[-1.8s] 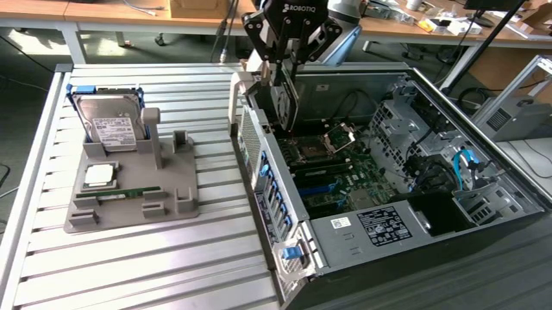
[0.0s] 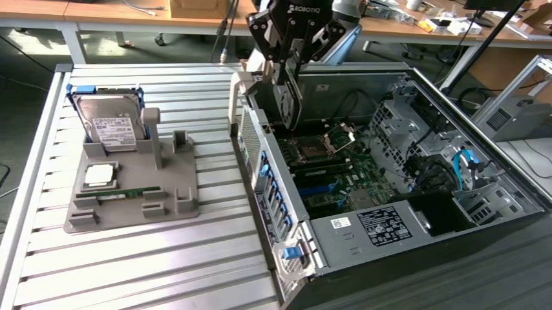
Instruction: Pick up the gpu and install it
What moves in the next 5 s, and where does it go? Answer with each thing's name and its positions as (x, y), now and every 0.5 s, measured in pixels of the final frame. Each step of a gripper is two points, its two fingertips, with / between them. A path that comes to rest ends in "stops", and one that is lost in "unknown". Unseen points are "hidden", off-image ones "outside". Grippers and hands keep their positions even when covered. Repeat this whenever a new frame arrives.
graphics card: (286, 94) (288, 94) (289, 94) (291, 94) (292, 94) (294, 94) (297, 94) (299, 94) (301, 95) stops
gripper: (290, 81)/(279, 81) (291, 82)/(281, 82) (293, 82)/(282, 82) (295, 83)/(284, 83) (297, 83)/(286, 83) (299, 83)/(288, 83) (301, 83)/(290, 83) (302, 83)/(292, 84) (304, 84)/(294, 84) stops

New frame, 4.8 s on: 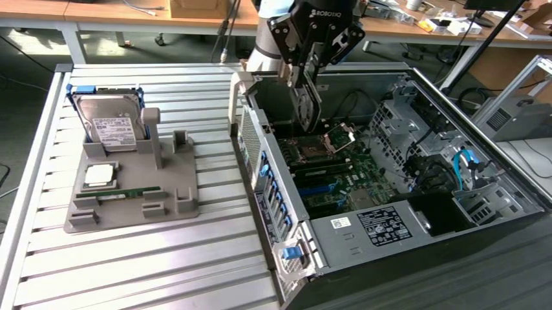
graphics card: (304, 95) (305, 95) (307, 95) (308, 95) (310, 95) (312, 95) (313, 95) (315, 95) (317, 95) stops
gripper: (307, 84)/(297, 84) (309, 84)/(298, 84) (310, 84)/(300, 84) (312, 84)/(302, 84) (313, 84)/(303, 85) (315, 84)/(305, 85) (317, 85)/(307, 85) (319, 85)/(309, 85) (321, 85)/(311, 85) stops

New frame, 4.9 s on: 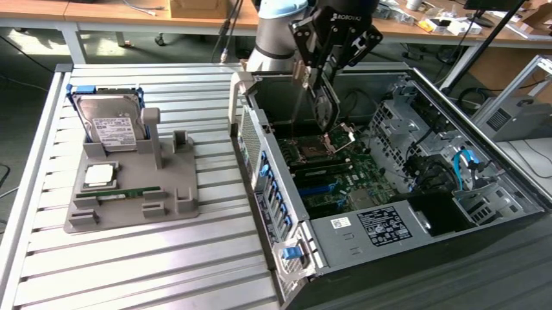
graphics card: (321, 96) (323, 96) (325, 96) (327, 96) (328, 96) (330, 96) (331, 97) (332, 97) stops
gripper: (324, 85)/(314, 85) (327, 86)/(317, 86) (329, 86)/(319, 86) (331, 86)/(321, 86) (332, 86)/(322, 86) (333, 86)/(323, 87) (334, 87)/(325, 87) (336, 87)/(326, 87) (337, 88)/(327, 88) stops

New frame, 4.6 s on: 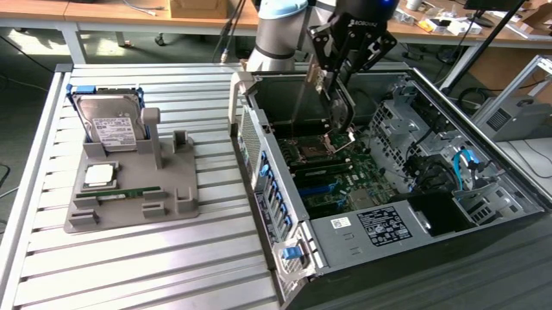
graphics card: (336, 97) (337, 98) (338, 99) (340, 100) (342, 101) (343, 101) (345, 102) (348, 103) (349, 104) stops
gripper: (339, 88)/(329, 88) (340, 89)/(331, 89) (342, 90)/(332, 90) (343, 91)/(334, 91) (344, 92)/(335, 92) (348, 93)/(338, 93) (349, 94)/(340, 94) (352, 95)/(343, 96) (353, 96)/(344, 96) stops

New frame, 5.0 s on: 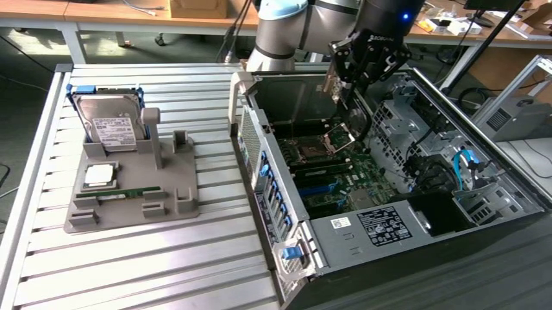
graphics card: (352, 106) (353, 107) (354, 108) (354, 109) (355, 110) (357, 112) (358, 113) (358, 114) (359, 115) stops
gripper: (356, 98)/(347, 98) (357, 99)/(348, 99) (358, 100)/(350, 101) (360, 102)/(351, 102) (361, 103)/(352, 103) (362, 104)/(353, 105) (363, 105)/(354, 106) (363, 107)/(355, 107) stops

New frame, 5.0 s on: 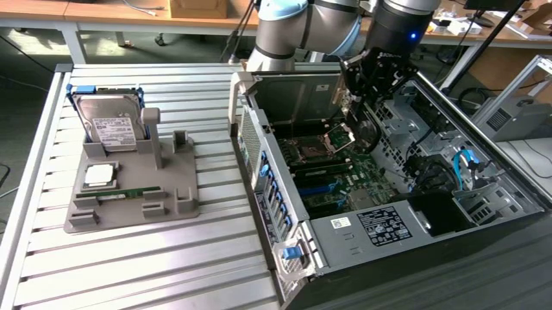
gripper: (366, 110)/(357, 111) (366, 112)/(358, 112) (367, 113)/(359, 113) (368, 114)/(359, 115) (367, 116)/(359, 116) (366, 117)/(358, 118) (366, 118)/(358, 119) (365, 120)/(357, 120) stops

